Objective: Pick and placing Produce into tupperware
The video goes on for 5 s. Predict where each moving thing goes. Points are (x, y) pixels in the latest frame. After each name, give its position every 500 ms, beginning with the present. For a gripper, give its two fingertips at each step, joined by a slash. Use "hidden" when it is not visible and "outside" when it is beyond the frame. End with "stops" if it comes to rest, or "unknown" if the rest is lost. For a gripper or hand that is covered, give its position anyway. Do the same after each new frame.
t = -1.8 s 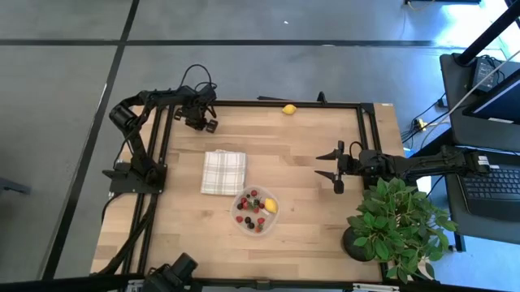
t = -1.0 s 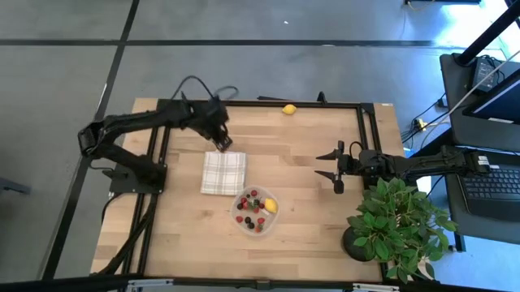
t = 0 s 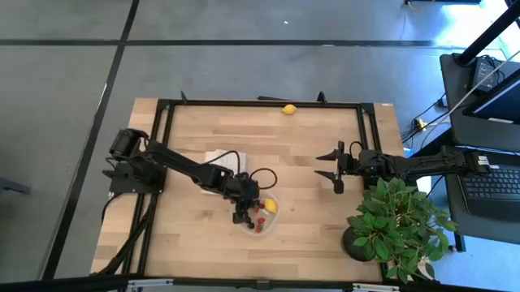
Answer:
robot's left gripper: (254, 203)/(254, 205) (253, 204)/(253, 206) (254, 200)/(254, 208) (256, 182)/(255, 192) (240, 144)/(240, 154) (223, 145)/(224, 154) (222, 140)/(223, 149) (222, 140)/(223, 149) (222, 140)/(223, 149) (220, 135)/(223, 144) (220, 135)/(223, 144)
robot's right gripper: (315, 171)/(316, 159) (315, 171)/(316, 159) (315, 171)/(316, 159) (315, 171)/(316, 159) (315, 171)/(316, 159) (317, 162)/(318, 149) (317, 162)/(318, 149) (316, 164)/(319, 144) (317, 161)/(320, 142) (299, 139)/(308, 121) (292, 109)/(304, 95)

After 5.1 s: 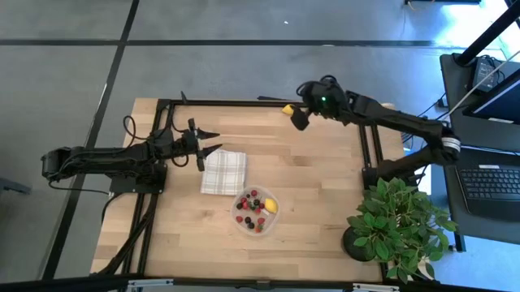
yellow lemon: (288, 109) (288, 109) (288, 109) hidden (288, 109) (288, 109) (288, 109) (288, 109) (280, 115) (274, 118) (273, 114)
robot's right gripper: (290, 107)/(303, 93) (287, 115)/(299, 101) (290, 105)/(303, 96) (283, 107)/(294, 95) (287, 110)/(295, 97) (286, 115)/(293, 102) (285, 119)/(292, 106) (287, 118)/(292, 108) (284, 124)/(288, 115) stops

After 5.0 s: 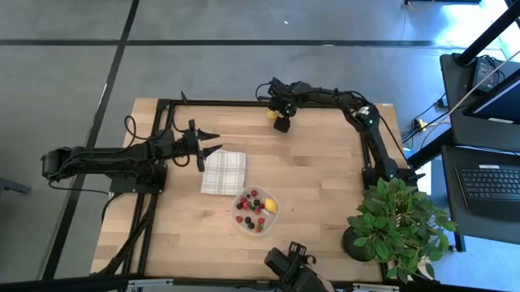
yellow lemon: (273, 114) (271, 114) (271, 114) (269, 118) (266, 121) (264, 125) (262, 137) (260, 149) (263, 163) (269, 177) (279, 189)
robot's right gripper: (281, 123)/(286, 114) (277, 121)/(282, 112) (275, 121)/(280, 111) (275, 120)/(279, 110) (274, 121)/(278, 111) (276, 124)/(279, 113) (260, 134)/(261, 122) (256, 142)/(256, 130) (257, 146)/(258, 134) (261, 151)/(261, 139) (273, 159)/(273, 147)

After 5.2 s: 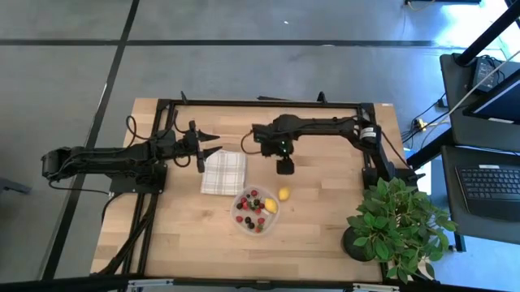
yellow lemon: (284, 194) hidden hidden hidden hidden hidden hidden hidden hidden (263, 213) (265, 216)
robot's right gripper: (283, 166)/(283, 154) (304, 184)/(304, 171) (309, 207)/(305, 193) (312, 209)/(307, 196) (316, 209)/(310, 197) (314, 209)/(310, 199) (298, 201)/(296, 191) (264, 215)/(259, 203) (259, 219)/(254, 208) stops

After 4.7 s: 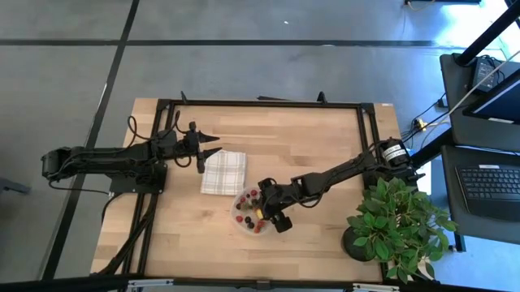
robot's left gripper: (220, 139)/(222, 147) (220, 138)/(222, 147) (213, 131)/(216, 139) (205, 129)/(209, 137) (201, 126)/(206, 133) (200, 128)/(205, 135) (196, 125)/(200, 132) stops
robot's right gripper: (261, 220)/(256, 207) (263, 205)/(258, 190) (291, 167)/(290, 152) (313, 149)/(316, 136) (325, 138)/(331, 126) (325, 139)/(331, 128) (330, 139)/(336, 127) (334, 133)/(341, 122) stops

